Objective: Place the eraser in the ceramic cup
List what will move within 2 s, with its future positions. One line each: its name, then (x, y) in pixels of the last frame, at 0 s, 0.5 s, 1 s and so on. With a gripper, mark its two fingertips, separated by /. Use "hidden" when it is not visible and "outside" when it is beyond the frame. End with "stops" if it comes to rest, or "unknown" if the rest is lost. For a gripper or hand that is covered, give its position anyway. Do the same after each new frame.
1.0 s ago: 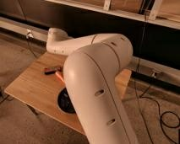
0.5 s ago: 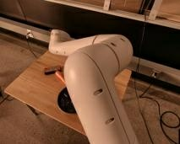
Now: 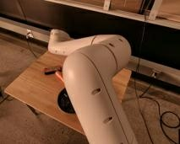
robot's right gripper: (77, 50)/(86, 49) (72, 50)/(88, 48) (70, 50)/(86, 48) (64, 49)/(82, 48) (59, 49)/(77, 49)

